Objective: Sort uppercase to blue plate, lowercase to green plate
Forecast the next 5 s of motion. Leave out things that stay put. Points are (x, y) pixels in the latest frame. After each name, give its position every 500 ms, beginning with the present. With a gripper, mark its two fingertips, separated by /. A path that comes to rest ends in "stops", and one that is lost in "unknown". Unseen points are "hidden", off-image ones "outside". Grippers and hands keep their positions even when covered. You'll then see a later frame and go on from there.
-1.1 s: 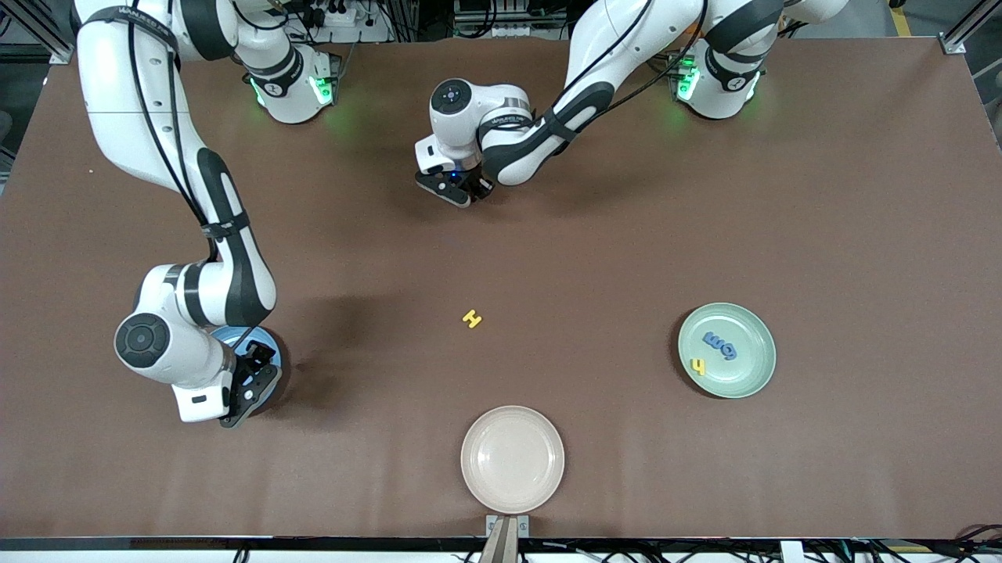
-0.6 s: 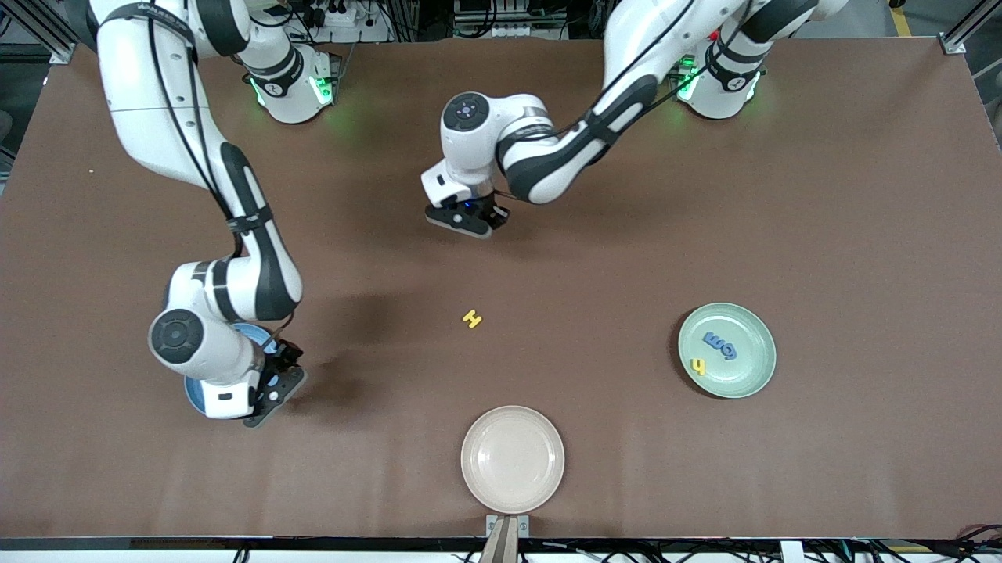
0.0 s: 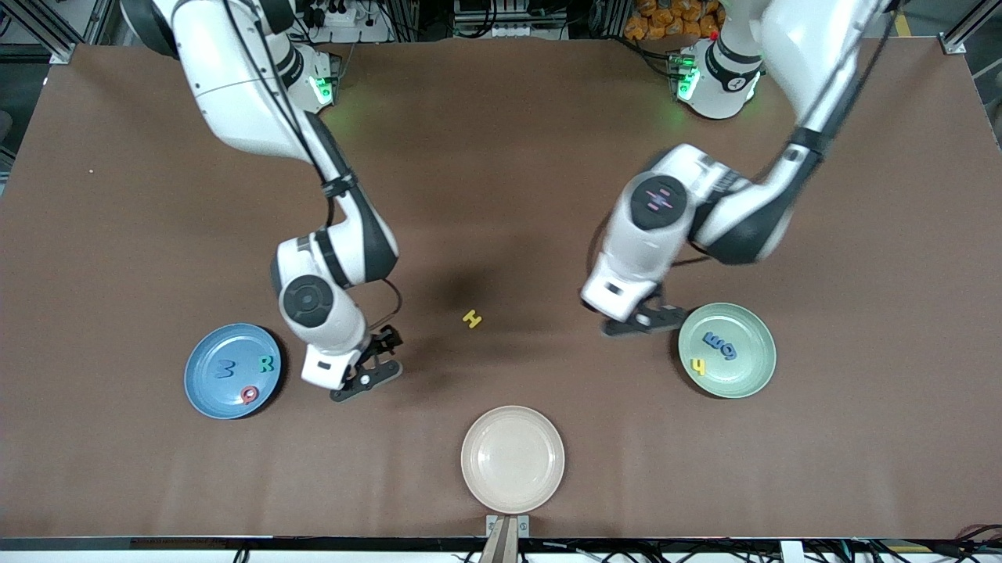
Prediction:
yellow letter H: (471, 319) (471, 319) (471, 319) hidden hidden hidden hidden (470, 321) (468, 321) (451, 327) hidden
robot's left gripper: (604, 311)/(618, 309) (725, 338)/(739, 335) (738, 340)/(751, 337) (741, 356)/(779, 347) (766, 343)/(820, 333) (769, 300)/(828, 288) (779, 271)/(844, 259) (794, 250)/(860, 246) (812, 244)/(877, 244) (808, 231)/(873, 231) (811, 223)/(875, 223)
robot's right gripper: (348, 371)/(388, 351) (401, 337)/(442, 338) (426, 316)/(462, 333) (447, 299)/(479, 321) (451, 300)/(480, 325) (447, 303)/(476, 329) (450, 305)/(478, 331) (458, 302)/(483, 325) (467, 312)/(478, 321) (452, 319)/(464, 327) (385, 334)/(399, 340)

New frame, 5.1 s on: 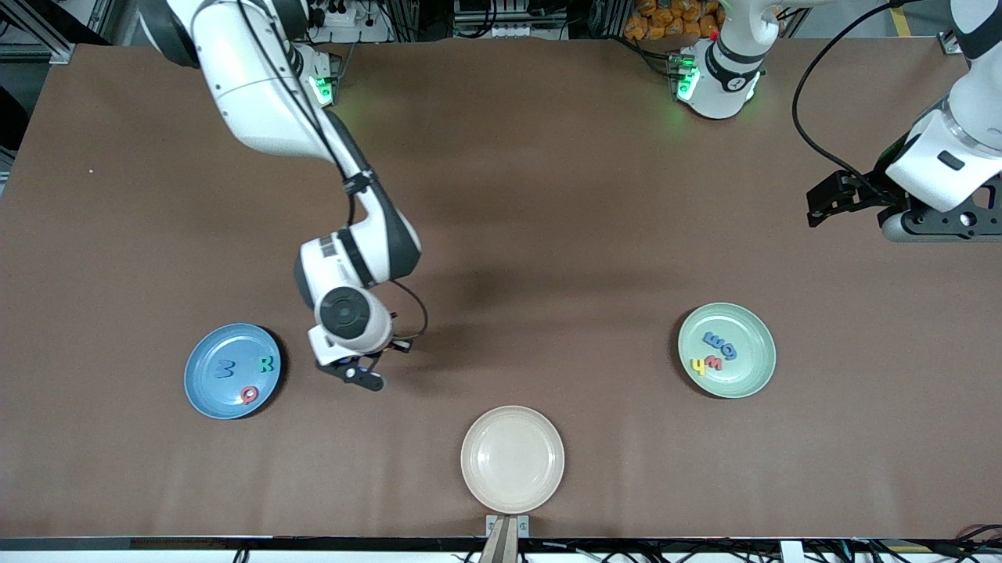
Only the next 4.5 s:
robot's right gripper: (377, 335)/(391, 341) (306, 348)/(322, 349) (241, 361)/(256, 356) (217, 372)/(252, 355) (206, 362)/(249, 344) (173, 324)/(222, 305) (127, 298)/(184, 283) (62, 235)/(130, 223) (20, 209)/(91, 201) (24, 208)/(95, 200)

